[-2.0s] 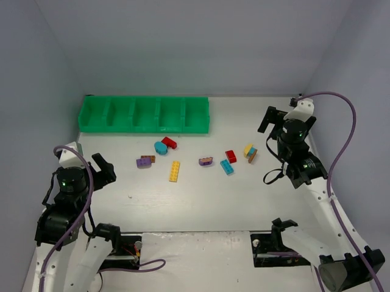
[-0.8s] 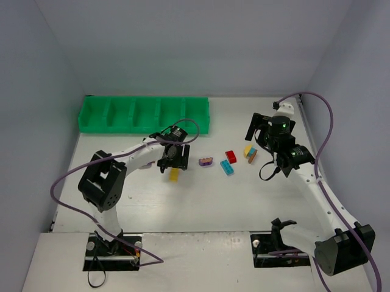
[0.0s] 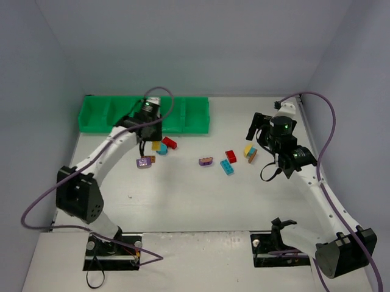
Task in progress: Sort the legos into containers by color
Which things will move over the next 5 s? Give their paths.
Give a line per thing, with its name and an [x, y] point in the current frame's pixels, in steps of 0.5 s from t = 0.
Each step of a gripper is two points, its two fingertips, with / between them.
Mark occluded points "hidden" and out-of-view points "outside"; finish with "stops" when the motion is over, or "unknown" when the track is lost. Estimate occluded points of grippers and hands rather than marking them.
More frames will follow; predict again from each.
long yellow lego plate: [156, 140] [102, 107] hidden hidden [97, 115] hidden [97, 115] [97, 115] [97, 115] hidden hidden
purple lego brick: [144, 162] [144, 162] [144, 162] [144, 162] [144, 163] [144, 163] [144, 163] [144, 164] hidden hidden [119, 119]
robot's left gripper: [155, 138]/[159, 138] [98, 101]/[102, 101] [88, 100]/[91, 100] [90, 103]/[96, 103] [94, 102]/[104, 101] [138, 132]/[148, 137] [145, 159]/[154, 166] [141, 165]/[150, 170] [141, 165]/[146, 167] [121, 121]/[127, 121] [111, 115]/[124, 114]
robot's right gripper: [250, 130]/[271, 134] [246, 131]/[267, 134] [241, 137]/[261, 138] [238, 138]/[258, 139] [238, 139]/[258, 139] [239, 140]/[259, 138] [238, 144]/[257, 142] stops

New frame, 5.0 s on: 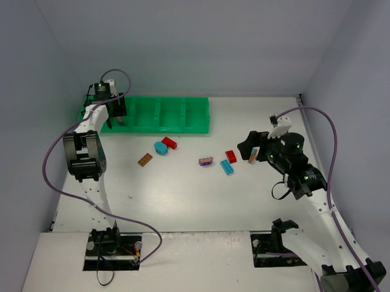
brown lego plate: [145, 159] [145, 159] [146, 160] [147, 161] hidden [144, 117] hidden hidden hidden hidden [147, 122]
rounded teal lego brick: [161, 148] [161, 148] [161, 148] [161, 148] [161, 148] [161, 148] [161, 148] hidden hidden hidden [174, 148]
long red sloped lego brick: [169, 142] [169, 142] [169, 142] [169, 142] [169, 142] [169, 142] [169, 142] [169, 142] [169, 143] [171, 146] [184, 143]
small red lego piece: [166, 141] [166, 141] [166, 141] [166, 141] [166, 141] [166, 141] [166, 141] [166, 141] [166, 141] [167, 143] [180, 140]
robot's left gripper: [111, 115]/[124, 114] [131, 132]/[145, 134] [144, 161]/[155, 163] [146, 155]/[150, 156] [141, 105]/[144, 105] [137, 110]/[149, 111] [150, 129]/[164, 133] [154, 146]/[166, 152] [157, 148]/[167, 154] [158, 152]/[166, 157] [172, 144]/[179, 154]
robot's right gripper: [238, 145]/[258, 143] [239, 145]/[259, 143] [239, 145]/[259, 143] [239, 145]/[259, 143] [239, 146]/[260, 144] [240, 146]/[260, 144] [239, 146]/[259, 145] [233, 149]/[253, 147] [227, 152]/[246, 148] [221, 150]/[236, 146] [197, 144]/[210, 142]

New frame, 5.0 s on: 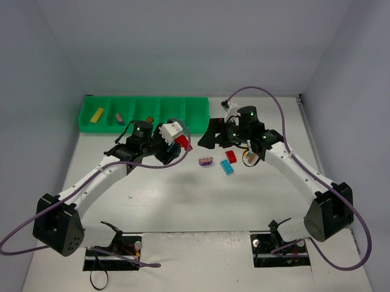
rounded teal lego brick: [174, 148] [180, 152] [184, 155] [183, 153] [184, 154] [185, 152] [175, 126] hidden [172, 119] hidden hidden
long red sloped lego brick: [184, 142] [190, 148] [194, 150] [194, 149] [194, 149] [211, 136] [218, 138] [222, 142] [222, 144] [215, 141] [206, 141]
small red lego piece: [179, 140] [186, 146] [190, 149] [189, 147] [190, 147] [207, 134] [213, 136] [218, 140] [217, 143] [210, 140] [200, 141]
robot's left gripper: [171, 144]/[178, 153] [179, 147]/[185, 158] [181, 148]/[187, 159] [180, 146]/[187, 157] [180, 147]/[187, 157] [183, 148]/[190, 158] [171, 129]/[180, 135] [170, 108]/[179, 112] [165, 108]/[178, 112] [181, 119]/[189, 127] [187, 130]/[191, 140]
robot's right gripper: [199, 144]/[211, 142] [185, 145]/[196, 142] [186, 146]/[194, 145] [187, 148]/[191, 147] [188, 147]/[192, 146] [206, 137]/[209, 136] [215, 137]/[219, 137] [220, 143]/[224, 142] [220, 144]/[224, 143] [211, 141]/[215, 139] [202, 141]/[205, 138]

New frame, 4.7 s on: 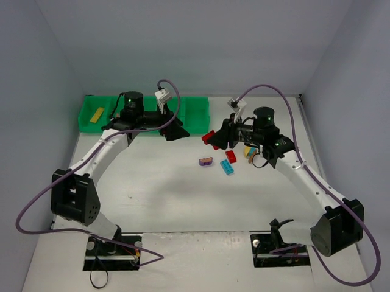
long red sloped lego brick: [211, 140] [202, 142] [200, 144] [199, 145] [199, 147] [199, 147] [205, 140] [207, 127] [200, 111] [196, 120] [194, 123]
small red lego piece: [205, 139] [195, 142] [193, 144] [193, 145] [192, 146] [192, 147] [187, 152] [180, 153] [171, 146] [176, 128] hidden
robot's left gripper: [185, 125]/[190, 134] [190, 134]/[193, 145] [192, 136]/[194, 146] [193, 142]/[193, 145] [193, 143]/[193, 146] [191, 145]/[191, 147] [191, 146]/[192, 149] [180, 152]/[181, 153] [167, 142]/[170, 144] [166, 133]/[169, 134] [190, 103]/[194, 104]
robot's right gripper: [207, 140]/[210, 138] [197, 143]/[198, 140] [193, 147]/[194, 144] [193, 148]/[194, 143] [193, 150]/[196, 143] [196, 150]/[198, 146] [198, 150]/[200, 146] [207, 126]/[211, 123] [197, 109]/[201, 107] [190, 105]/[204, 101] [224, 116]/[241, 117]

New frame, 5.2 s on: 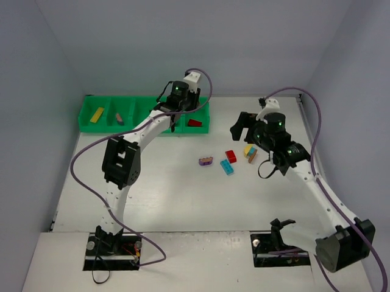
purple curved lego with orange pattern: [205, 161] [205, 161] [205, 161] [205, 161] [173, 133] hidden [122, 111] hidden [122, 111] stops
rectangular teal lego brick: [227, 167] [227, 167] [227, 167] [227, 167] [227, 167] [227, 167] [227, 167] [227, 167] [226, 167] hidden [172, 106]
robot's left gripper: [193, 101]/[198, 102] [189, 107]/[201, 112] [205, 147]/[212, 157] [202, 160]/[207, 166] [183, 147]/[185, 148] [124, 107]/[126, 107] [113, 110]/[124, 108] [119, 108]/[137, 106] [121, 127]/[140, 125] [122, 145]/[141, 141] [122, 158]/[141, 155]
robot's right gripper: [231, 129]/[249, 130] [234, 146]/[251, 147] [234, 147]/[251, 147] [233, 152]/[250, 150] [232, 152]/[249, 151] [231, 153]/[247, 151] [230, 154]/[246, 153] [226, 166]/[241, 165] [219, 171]/[232, 169] [214, 163]/[219, 162] [175, 110]/[179, 109]

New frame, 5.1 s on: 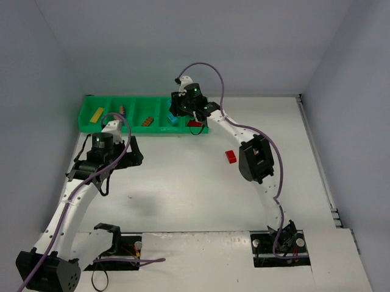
rectangular teal lego brick: [172, 106] [171, 123] stops
rectangular red lego brick: [231, 156] [231, 156] [231, 156] [231, 156] [231, 156] hidden [195, 114] stops
robot's left gripper: [123, 160]/[142, 157] [123, 165]/[142, 163] stops
robot's right gripper: [170, 109]/[174, 108] [166, 117]/[177, 113] [208, 129]/[222, 126] [225, 152]/[235, 151] [227, 158]/[232, 157] [204, 119]/[208, 118] [191, 117]/[199, 116] [219, 110]/[230, 109] [250, 145]/[257, 147] [254, 155]/[257, 156] [250, 156]/[254, 157]

